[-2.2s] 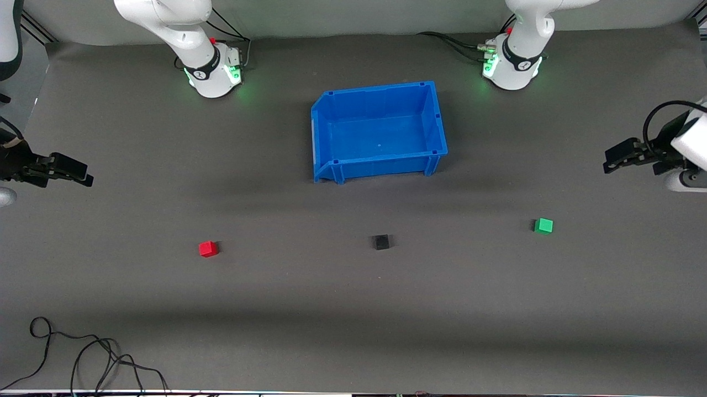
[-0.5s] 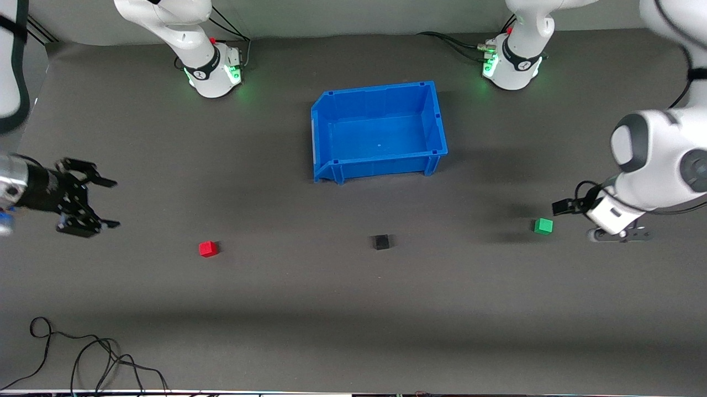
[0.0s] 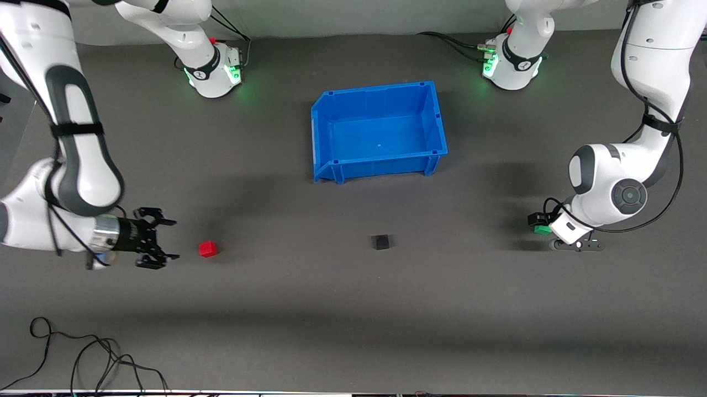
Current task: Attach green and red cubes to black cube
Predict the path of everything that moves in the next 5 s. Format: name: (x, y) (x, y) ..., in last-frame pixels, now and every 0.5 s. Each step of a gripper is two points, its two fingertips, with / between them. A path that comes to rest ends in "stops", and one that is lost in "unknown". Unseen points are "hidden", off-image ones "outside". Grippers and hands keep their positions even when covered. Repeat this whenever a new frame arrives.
red cube: (208, 249) (208, 249) (208, 249) (208, 249) (210, 253) (249, 256) (304, 248) (337, 237) (350, 236) (358, 239) (367, 239)
green cube: (544, 226) (544, 226) (544, 226) (543, 226) (538, 231) (506, 238) (453, 244) (417, 236) (404, 237) (399, 236) (397, 238)
robot's left gripper: (531, 223)/(556, 223) (533, 228)/(556, 230) (534, 231)/(550, 232) (538, 234)/(549, 235) (537, 239)/(548, 238) (505, 248)/(515, 241) (457, 253)/(460, 242) (423, 243)/(423, 232) (410, 243)/(408, 232) (405, 242)/(403, 231) (403, 244)/(401, 233)
robot's right gripper: (174, 224)/(176, 256) (195, 237)/(200, 264) (204, 238)/(209, 262) (208, 245)/(210, 256) (207, 248)/(209, 260) (249, 251)/(250, 263) (306, 242)/(306, 255) (340, 233)/(340, 245) (351, 232)/(353, 244) (359, 237)/(361, 248) (365, 236)/(367, 247)

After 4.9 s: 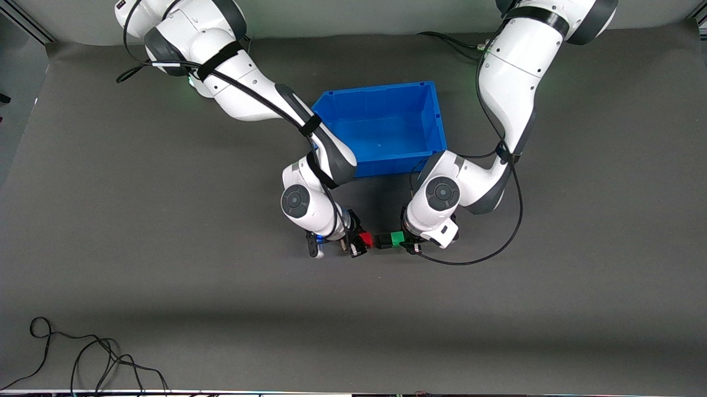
robot's left gripper: (404, 244)/(402, 233) (403, 244)/(400, 233) (401, 243)/(399, 232) (404, 256)/(401, 233) (433, 247)/(444, 216) (506, 238)/(531, 213) (583, 205)/(620, 195) (614, 192)/(656, 188) (608, 195)/(654, 195) (602, 180)/(649, 185) (598, 171)/(644, 175)
robot's right gripper: (364, 236)/(367, 247) (368, 236)/(371, 248) (368, 233)/(373, 251) (352, 236)/(358, 264) (286, 235)/(299, 265) (197, 219)/(220, 245) (116, 190)/(146, 210) (65, 186)/(103, 195) (43, 186)/(85, 189) (42, 183)/(85, 185) (53, 176)/(93, 178)

